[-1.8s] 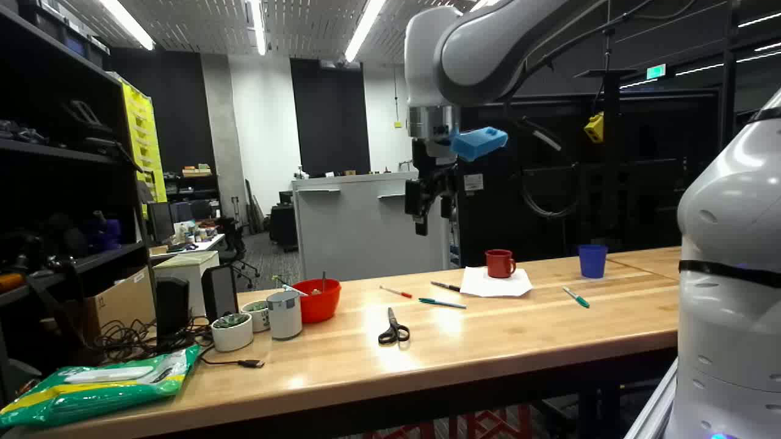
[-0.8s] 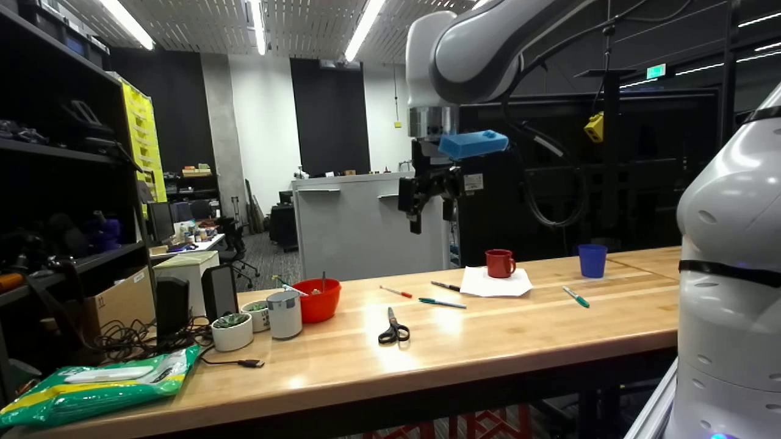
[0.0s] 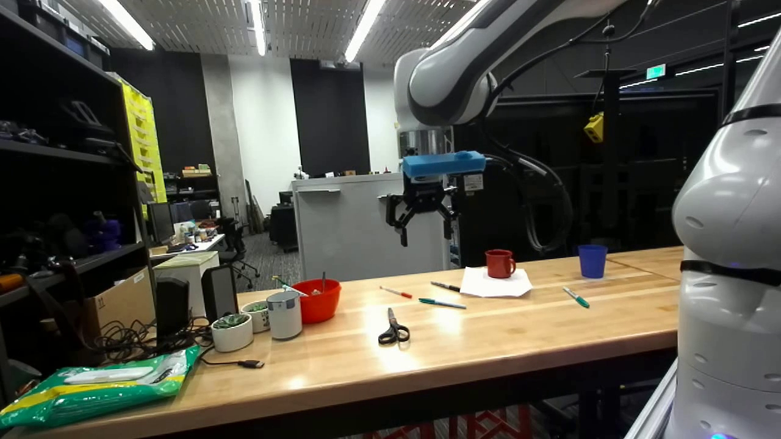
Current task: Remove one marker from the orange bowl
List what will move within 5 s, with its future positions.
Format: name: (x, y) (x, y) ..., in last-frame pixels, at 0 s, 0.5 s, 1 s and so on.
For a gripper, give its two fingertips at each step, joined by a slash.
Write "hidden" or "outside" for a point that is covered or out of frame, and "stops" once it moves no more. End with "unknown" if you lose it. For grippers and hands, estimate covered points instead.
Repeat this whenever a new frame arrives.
gripper: (445, 241)/(406, 248) (442, 253)/(401, 258) (441, 257)/(401, 261) (440, 257)/(400, 260) (440, 257)/(400, 260) (408, 261)/(370, 253) (367, 268)/(334, 252) (341, 268)/(311, 251) (337, 268)/(308, 251) (339, 276)/(310, 259) (336, 279)/(307, 263)

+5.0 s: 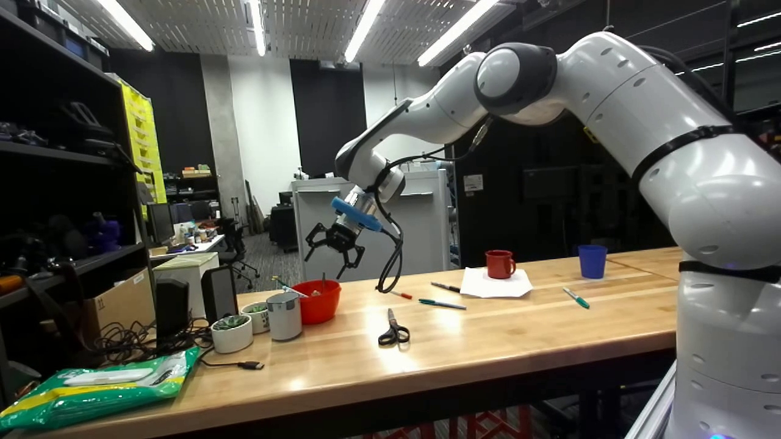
gripper: (336, 279)/(307, 263) (331, 277)/(301, 262) (326, 284)/(296, 270) (322, 286)/(291, 272) (318, 290)/(288, 276) (317, 292)/(286, 278) (316, 289)/(286, 275) (317, 286)/(288, 273) (324, 289)/(293, 279) (328, 295)/(297, 286) (329, 298)/(299, 291)

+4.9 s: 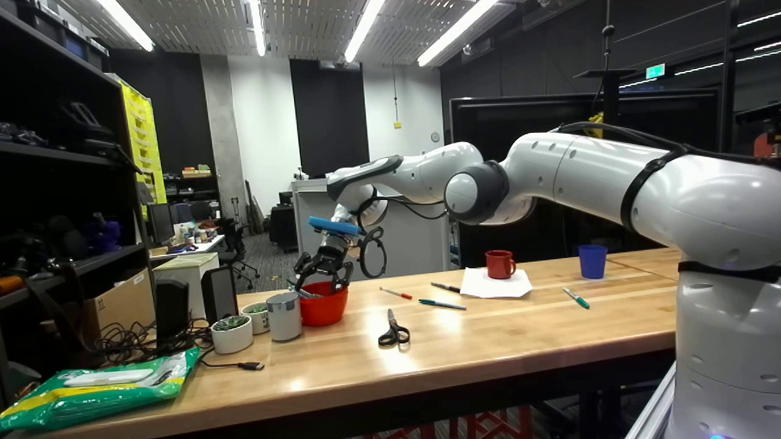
dark green marker: (323, 289) (320, 289) (316, 289) (313, 289) (312, 290) (310, 291) (309, 290) (306, 287) (303, 281) (303, 277) (303, 274)
gripper: (330, 298)/(298, 290) (319, 298)/(304, 294) (310, 295)/(310, 295) (316, 296)/(304, 293) (321, 299)/(301, 294) (319, 305)/(305, 301) (313, 304)/(308, 303) (308, 300)/(303, 298) (305, 291)/(299, 290) (305, 286)/(300, 284) (306, 285)/(301, 283)

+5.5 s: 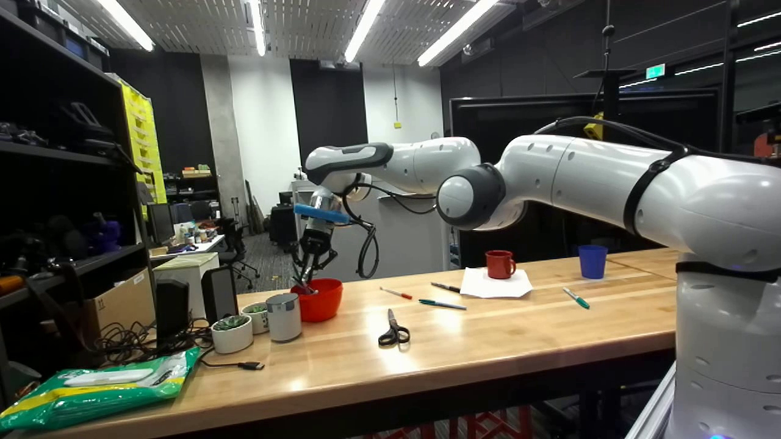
dark green marker: (304, 272) (300, 264) (298, 256) (295, 248) (301, 237) (320, 233) (338, 237) (350, 253) (356, 268) (359, 274) (352, 270)
gripper: (308, 284)/(302, 283) (302, 276)/(297, 275) (300, 269)/(294, 268) (297, 260)/(291, 259) (298, 248)/(293, 247) (317, 238)/(313, 236) (334, 245)/(332, 242) (340, 259)/(338, 257) (347, 282)/(345, 280) (348, 281)/(347, 280) (341, 281)/(340, 279)

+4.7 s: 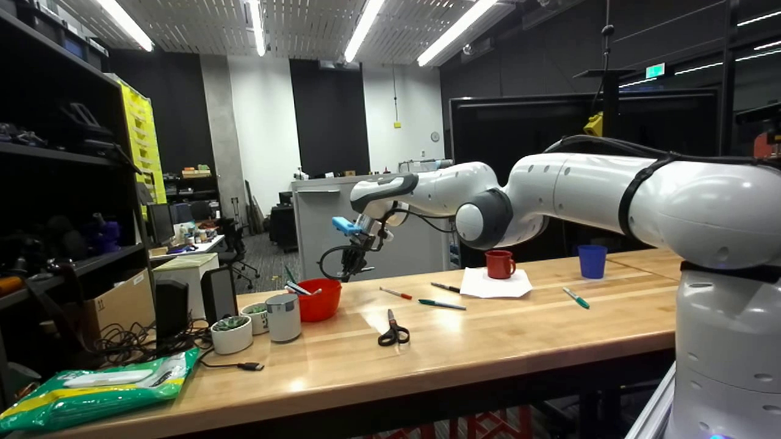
dark green marker: (356, 272) (349, 268) (338, 262) (332, 258) (334, 261) (342, 276) (349, 287) stops
gripper: (344, 281)/(343, 279) (340, 279)/(338, 277) (329, 271)/(327, 269) (324, 266)/(321, 264) (326, 268)/(324, 266) (333, 283)/(331, 281) (337, 294)/(335, 292) (340, 295)/(332, 288) (346, 296)/(331, 283) (356, 282)/(337, 272) (360, 253)/(338, 246)

